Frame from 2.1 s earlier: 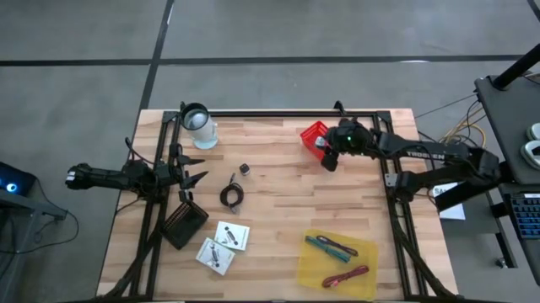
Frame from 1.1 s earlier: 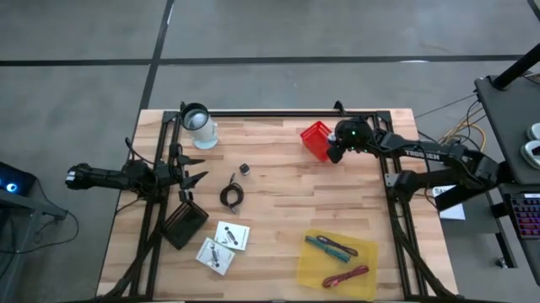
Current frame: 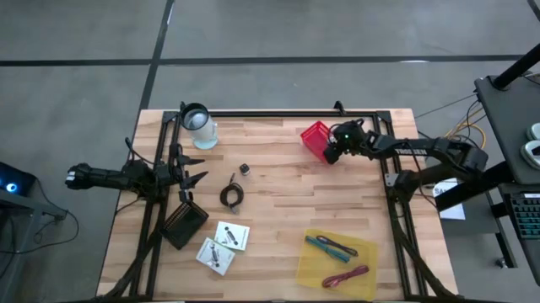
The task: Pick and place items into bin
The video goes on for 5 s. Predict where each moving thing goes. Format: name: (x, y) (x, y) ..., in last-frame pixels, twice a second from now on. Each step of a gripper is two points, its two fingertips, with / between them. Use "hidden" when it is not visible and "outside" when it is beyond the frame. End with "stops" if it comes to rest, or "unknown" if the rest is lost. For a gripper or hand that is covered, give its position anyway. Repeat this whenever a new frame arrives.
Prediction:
robot's left gripper: (206, 161)/(208, 171) (206, 161)/(208, 171) (206, 161)/(208, 171) (206, 161)/(208, 171) (206, 161)/(208, 171) (206, 161)/(208, 171) (206, 161)/(208, 171) (207, 161)/(209, 171) (210, 160)/(212, 172) (213, 152)/(215, 169) (237, 155)/(242, 170)
robot's right gripper: (329, 145)/(333, 141) (327, 146)/(332, 142) (326, 146)/(333, 141) (320, 139)/(326, 133) (308, 157)/(311, 149) (319, 168)/(321, 158) (330, 164)/(332, 153) (336, 159)/(339, 147) (335, 158)/(339, 146) (335, 158)/(339, 147) (334, 152)/(339, 142)

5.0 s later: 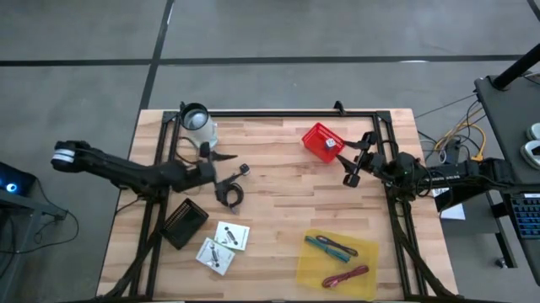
small black and white cube adapter: (245, 169) (245, 169) (245, 169) (245, 169) (245, 169) (245, 169) (245, 169) (245, 169) (245, 169) (246, 166) (256, 162)
robot's left gripper: (237, 155)/(242, 170) (248, 156)/(255, 169) (250, 155)/(257, 168) (243, 154)/(253, 168) (241, 158)/(251, 173) (240, 160)/(250, 174) (241, 158)/(252, 171) (242, 159)/(251, 171) (243, 161)/(250, 169) (247, 163)/(250, 169) (262, 156)/(265, 162)

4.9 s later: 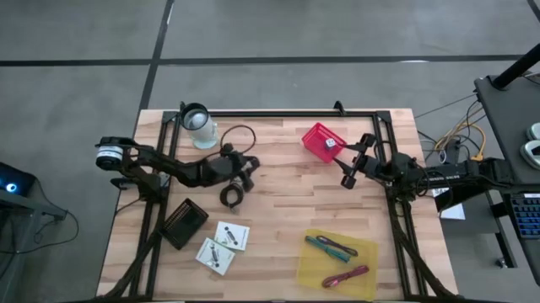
small black and white cube adapter: (255, 162) (261, 162) (267, 162) (273, 162) (272, 157) (270, 151) (268, 147) (267, 148) (267, 149) (267, 149) (266, 143)
robot's left gripper: (258, 157)/(261, 163) (266, 153)/(269, 160) (270, 154)/(272, 162) (270, 155)/(272, 162) (267, 149)/(269, 157) (264, 143)/(266, 151) (264, 139)/(266, 147) (264, 140)/(266, 148) (265, 141)/(266, 149) stops
robot's right gripper: (331, 156)/(336, 145) (324, 178)/(326, 166) (296, 172)/(297, 162) (280, 170)/(280, 160) (279, 166)/(279, 157) (274, 159)/(275, 150) (270, 156)/(271, 147) (268, 153)/(270, 144) (267, 154)/(269, 144) (267, 153)/(268, 144) (268, 147)/(269, 140)

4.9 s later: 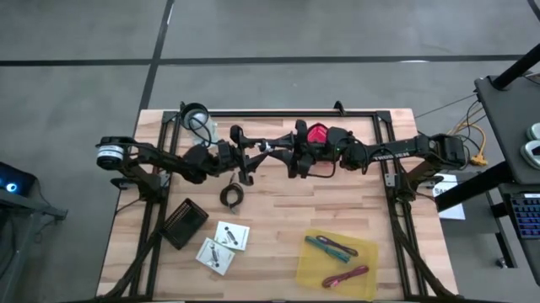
small black and white cube adapter: (265, 147) (270, 125) (279, 110) (300, 105) (313, 116) (319, 130) (321, 134) (320, 139) (320, 142) hidden hidden
robot's left gripper: (265, 140)/(268, 151) (263, 138)/(268, 153) (266, 142)/(271, 157) (261, 144)/(266, 158) (258, 143)/(264, 157) (258, 143)/(264, 157) (258, 143)/(264, 157) (258, 143)/(264, 157) (258, 143)/(264, 157) (258, 144)/(264, 158) (260, 155)/(264, 169)
robot's right gripper: (268, 149)/(269, 142) (271, 131)/(273, 124) (279, 116)/(282, 109) (299, 109)/(302, 103) (311, 121)/(314, 115) (317, 134)/(321, 129) (318, 135)/(322, 131) (317, 141)/(321, 136) (317, 145)/(321, 139) (314, 142)/(320, 135) (311, 138)/(317, 131)

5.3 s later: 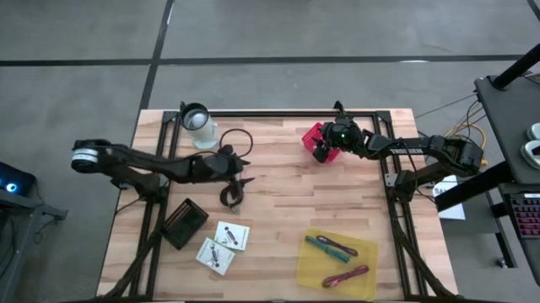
coiled black cable: (232, 195) (232, 195) (232, 195) (232, 195) (232, 195) (232, 195) (233, 194) (235, 193) (233, 194) (215, 206) (194, 215)
robot's left gripper: (251, 162)/(254, 176) (247, 170)/(247, 185) (238, 179)/(236, 193) (238, 181)/(236, 195) (241, 183)/(238, 197) (242, 184)/(239, 196) (244, 188)/(243, 191) (245, 188)/(245, 189) (240, 185)/(240, 185) (216, 201)/(216, 201) (198, 210)/(198, 210)

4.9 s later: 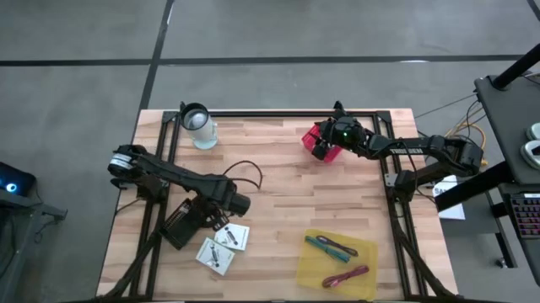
coiled black cable: (197, 214) (185, 220) hidden hidden hidden hidden hidden hidden (185, 226) stops
robot's left gripper: (202, 208)/(202, 208) (192, 214)/(192, 214) (187, 219)/(187, 219) (184, 223)/(184, 224) (180, 222)/(180, 222) (179, 222)/(179, 222) (180, 221)/(180, 222) (181, 222)/(181, 222) (204, 207)/(204, 207) (239, 168)/(239, 168) (266, 175)/(266, 175)
robot's right gripper: (309, 133)/(313, 125) (308, 132)/(313, 124) (308, 132)/(313, 124) (308, 132)/(313, 124) (308, 132)/(313, 124) (308, 132)/(313, 124) (308, 132)/(313, 124) (308, 132)/(313, 124) (303, 138)/(306, 130) (300, 164)/(297, 154) (299, 187)/(295, 177)

